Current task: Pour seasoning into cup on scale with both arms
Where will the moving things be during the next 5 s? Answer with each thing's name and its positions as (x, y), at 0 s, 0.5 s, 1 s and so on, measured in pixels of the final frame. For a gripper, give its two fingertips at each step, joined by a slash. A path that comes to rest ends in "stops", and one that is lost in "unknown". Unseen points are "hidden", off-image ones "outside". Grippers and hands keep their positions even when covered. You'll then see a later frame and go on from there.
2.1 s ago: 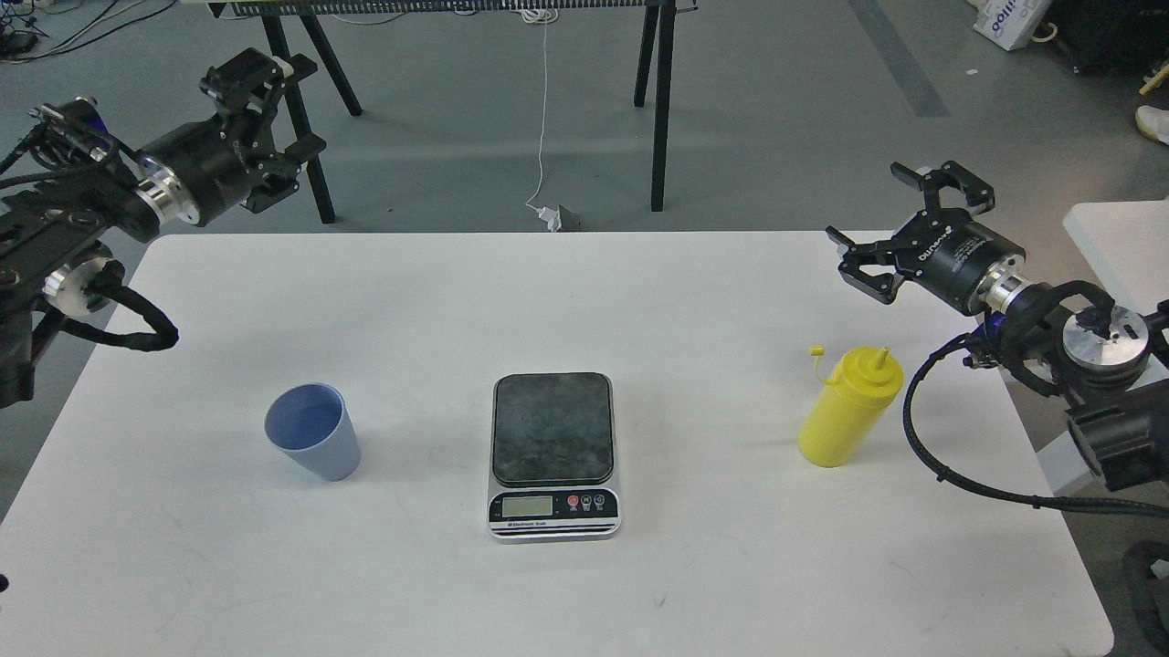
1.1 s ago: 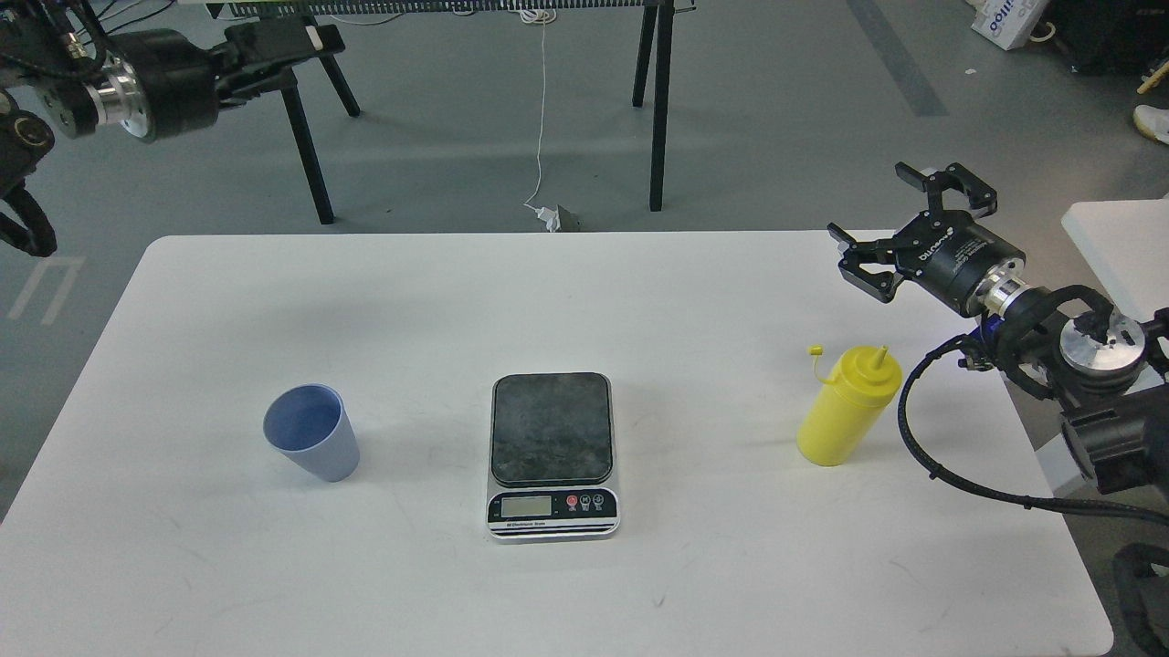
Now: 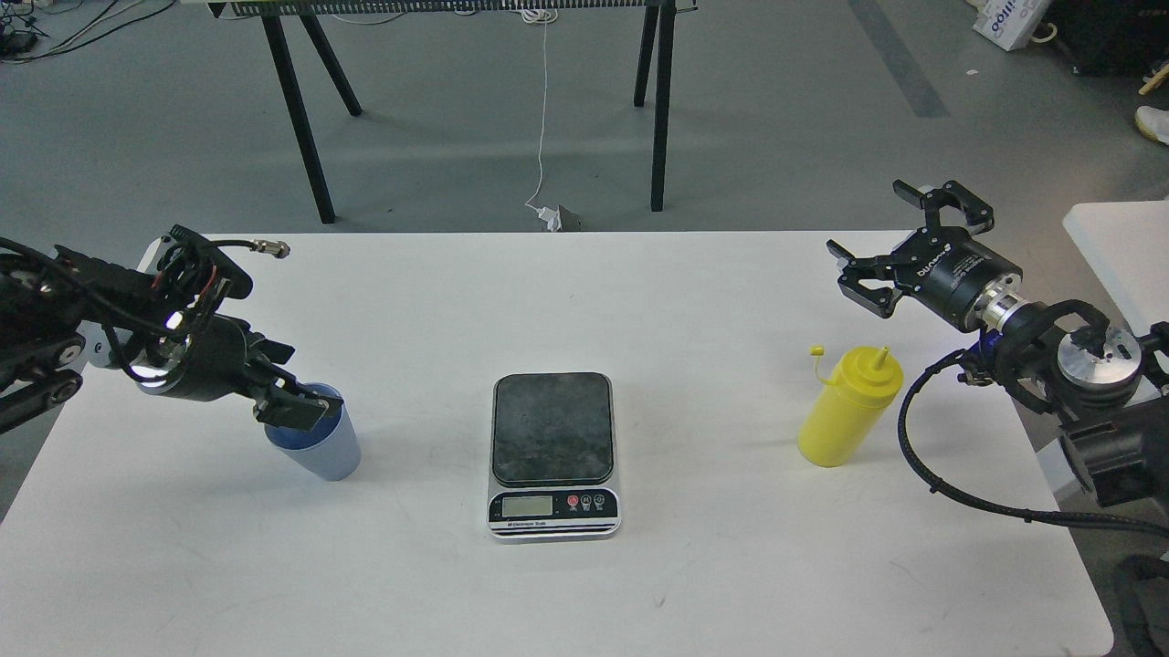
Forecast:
blue plastic cup: (314, 433) (314, 433) (315, 433) (327, 418) (400, 324) (470, 349) (533, 392) (538, 405) (548, 405) stops
robot's left gripper: (339, 411)/(295, 363) (324, 421)/(280, 376) (318, 416)/(309, 407) (309, 405)/(309, 405) (375, 298)/(375, 298) (544, 331)/(544, 331) (522, 368)/(521, 367) (541, 387)/(524, 368) (559, 339)/(515, 313) outside/(245, 28) (149, 39)/(186, 116)
robot's right gripper: (898, 185)/(836, 238) (899, 182)/(837, 235) (900, 182)/(838, 235) (901, 185)/(839, 238) (902, 188)/(840, 240) (901, 179)/(838, 232) (902, 178)/(840, 231) (908, 181)/(845, 234) (906, 184)/(843, 237) (897, 154)/(834, 210) (879, 154)/(818, 211)

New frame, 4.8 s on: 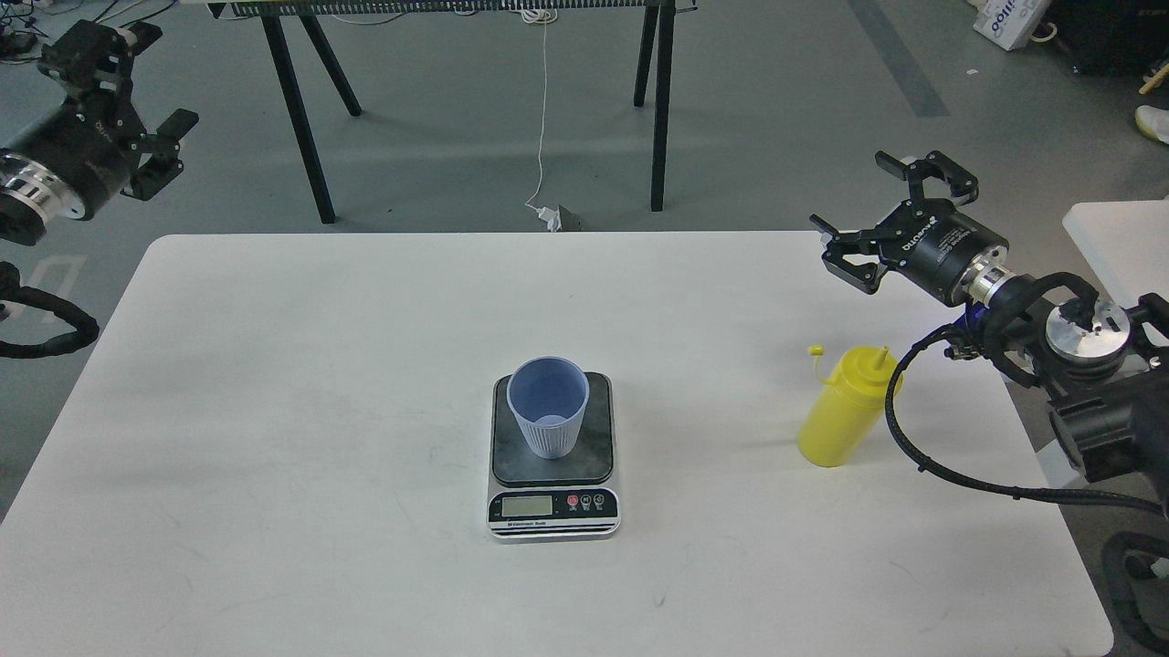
yellow squeeze bottle: (849, 407) (849, 407) (849, 407) (849, 407) (849, 407) (849, 407) (852, 404) (850, 401) (877, 306) (769, 192) (617, 178)
robot's left gripper: (157, 31)/(190, 109) (149, 49)/(187, 126) (151, 62)/(190, 137) (176, 83)/(212, 156) (183, 109)/(218, 179) (185, 120)/(219, 190) (186, 124)/(220, 194) (186, 128)/(220, 197) (196, 132)/(230, 200) (189, 130)/(226, 199) (168, 108)/(214, 178)
robot's right gripper: (881, 156)/(820, 212) (883, 87)/(816, 146) (1023, 160)/(949, 171) (966, 394)/(903, 414) (960, 435)/(898, 448) (908, 429)/(848, 443) (875, 425)/(822, 437) (839, 420)/(838, 420) (878, 328)/(877, 328) (785, 167)/(784, 168) (625, 127)/(625, 129)

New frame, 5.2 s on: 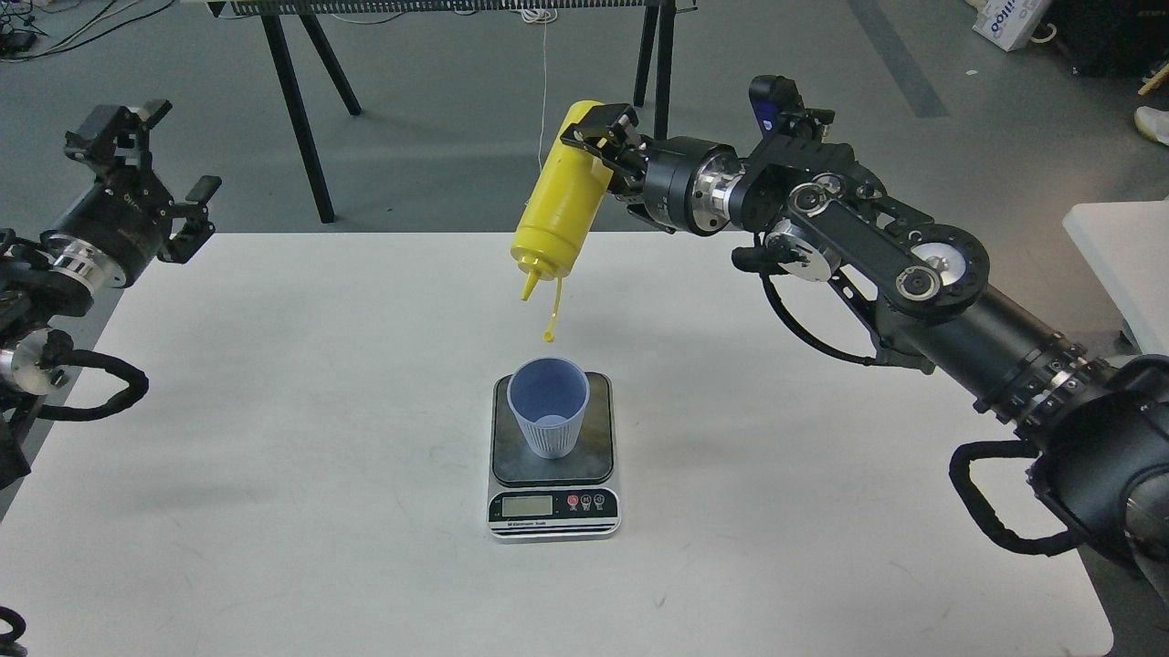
yellow squeeze bottle: (563, 192) (523, 217) (522, 244) (526, 243) (567, 143) (780, 152) (843, 317) (848, 371) (845, 389) stops
robot's left gripper: (168, 109)/(214, 178) (158, 113)/(205, 183) (160, 115)/(206, 184) (159, 115)/(205, 184) (157, 119)/(201, 188) (143, 118)/(186, 188) (149, 120)/(192, 189) (148, 121)/(191, 190) (146, 121)/(190, 190) (154, 143)/(196, 210) (141, 142)/(189, 209)
robot's right gripper: (576, 152)/(577, 153) (517, 173)/(518, 173) (511, 201)/(513, 201) (513, 221)/(515, 222) (568, 80)/(568, 82) (792, 160)/(790, 162) (839, 340)/(838, 341) (868, 386)/(819, 404) (884, 399)/(825, 424) (1039, 292)/(964, 332) (977, 209)/(907, 248)

